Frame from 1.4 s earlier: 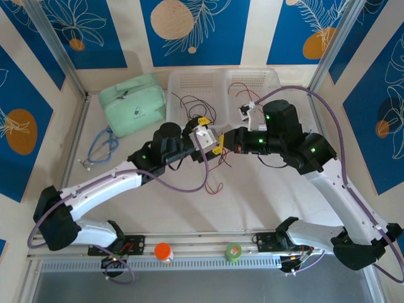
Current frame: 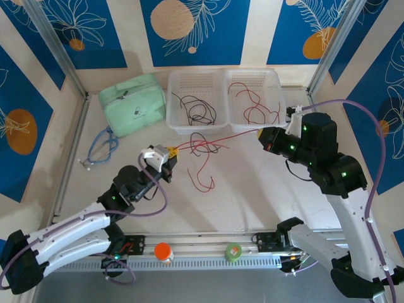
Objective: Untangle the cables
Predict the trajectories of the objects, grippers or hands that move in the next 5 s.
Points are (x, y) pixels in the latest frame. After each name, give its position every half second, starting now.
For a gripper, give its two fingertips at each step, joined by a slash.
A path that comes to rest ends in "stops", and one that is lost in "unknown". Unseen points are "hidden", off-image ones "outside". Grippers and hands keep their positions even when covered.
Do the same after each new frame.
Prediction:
red cable: (218, 140) (231, 128) (244, 117) (252, 109) (253, 106) (254, 103) stops
black cable: (202, 144) (185, 151) (169, 158) (158, 162) stops
red cable: (202, 167) (191, 170) (180, 174) (173, 176) stops
robot's left gripper: (176, 148)/(176, 148) (158, 149)/(172, 154) (161, 152)/(180, 161) (154, 164)/(175, 171) (153, 169)/(172, 174) (145, 170)/(165, 172) (151, 174)/(167, 173) (155, 166)/(165, 165) (170, 152)/(175, 152) (170, 156)/(174, 157) (169, 162)/(174, 162)
robot's right gripper: (261, 132)/(262, 132) (259, 139)/(259, 139) (265, 120)/(265, 120) (269, 49)/(269, 50) (263, 62)/(263, 62) (249, 102)/(250, 102) (241, 101)/(254, 104) (245, 120)/(255, 122) (247, 143)/(255, 144) (253, 146)/(260, 147) (255, 146)/(262, 148)

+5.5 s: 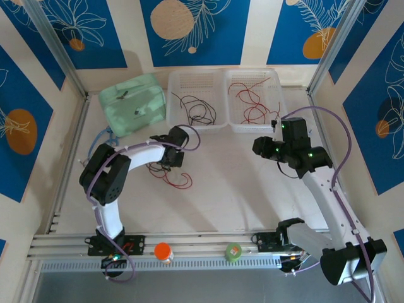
black cable: (158, 163) (162, 159) (167, 150) (174, 153) (175, 154) (181, 155) (210, 162) (220, 167) (218, 166) (215, 172) (214, 170)
red cable: (172, 176) (169, 166) (165, 150) (170, 156) (172, 157) (180, 158) (198, 164) (205, 166) (209, 168) (210, 178) (210, 178)
robot's left gripper: (172, 162)/(172, 162) (175, 141)/(175, 141) (171, 117)/(171, 117) (174, 119)/(174, 119) (178, 120)/(178, 120) (173, 110)/(173, 110) (168, 99)/(168, 99) (181, 137)/(188, 140) (203, 149)/(212, 155) (213, 154)/(221, 161) (220, 163)/(222, 165)
robot's right gripper: (257, 145)/(264, 147) (251, 149)/(258, 151) (216, 161)/(224, 160) (192, 164)/(200, 164) (181, 159)/(192, 160) (190, 168)/(193, 168) (226, 172)/(227, 172) (229, 174)/(229, 174) (234, 169)/(234, 169) stops

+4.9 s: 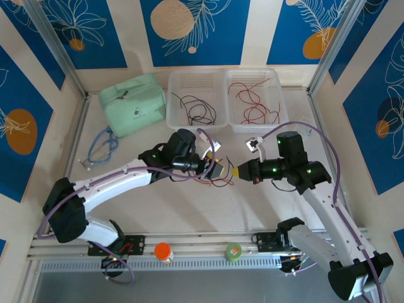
black cable: (215, 172) (213, 161) (209, 144) (203, 126) (196, 108) (196, 107) (198, 111) stops
robot's left gripper: (218, 162)/(224, 169) (210, 142)/(210, 142) (204, 99)/(204, 99) (209, 68)/(209, 68) (196, 57)/(196, 57) (196, 95)/(199, 96) (186, 80)/(208, 87) (166, 95)/(190, 103) (157, 146)/(180, 149) (156, 150)/(178, 152) (157, 152)/(180, 154)
robot's right gripper: (233, 171)/(233, 171) (236, 174)/(236, 174) (230, 174)/(239, 175) (223, 180)/(235, 178) (221, 193)/(235, 191) (218, 195)/(231, 193) (205, 189)/(215, 186) (207, 190)/(215, 187) (208, 176)/(216, 174) stops

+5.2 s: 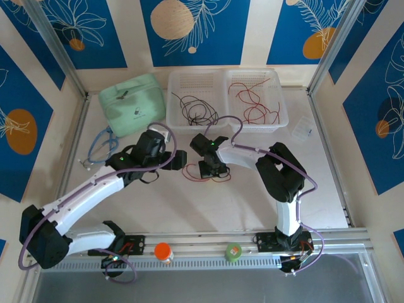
red cable: (204, 174) (205, 173) (219, 168) (236, 160) (232, 154) (230, 150) (231, 149) (231, 148) (235, 144) (246, 128) (252, 120)
robot's left gripper: (161, 154)/(183, 156) (173, 179)/(190, 182) (183, 177)/(197, 180) (207, 171)/(219, 178) (211, 168)/(222, 176) (215, 166)/(225, 175) (224, 150)/(234, 159) (224, 160)/(227, 162) (216, 166)/(216, 166) (205, 166)/(205, 166) (232, 128)/(232, 128)
robot's right gripper: (212, 175)/(212, 175) (214, 165)/(214, 165) (222, 144)/(223, 144) (235, 134)/(235, 135) (235, 125)/(235, 125) (237, 116)/(237, 116) (238, 117)/(238, 117) (241, 116)/(241, 116) (265, 101)/(266, 101) (313, 72)/(313, 72) (311, 59)/(311, 59)

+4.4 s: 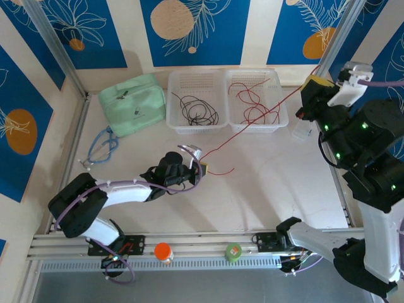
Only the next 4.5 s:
red cable: (245, 130) (251, 121) (257, 113) (259, 108) (255, 109) (251, 110) (248, 109) stops
robot's left gripper: (206, 166)/(206, 166) (222, 142)/(222, 142) (258, 103)/(259, 103) (241, 102)/(257, 106) (246, 87)/(263, 95) (248, 86)/(259, 92) (252, 102)/(261, 105) (245, 99)/(259, 104) (153, 114)/(178, 118) (104, 156)/(129, 151)
robot's right gripper: (311, 77)/(311, 77) (315, 61)/(315, 61) (294, 57)/(294, 57) (262, 75)/(262, 75) (257, 78)/(258, 79) (261, 91)/(262, 92) (261, 83)/(276, 90) (280, 91)/(299, 97) (272, 138)/(295, 142) (258, 153)/(279, 153)

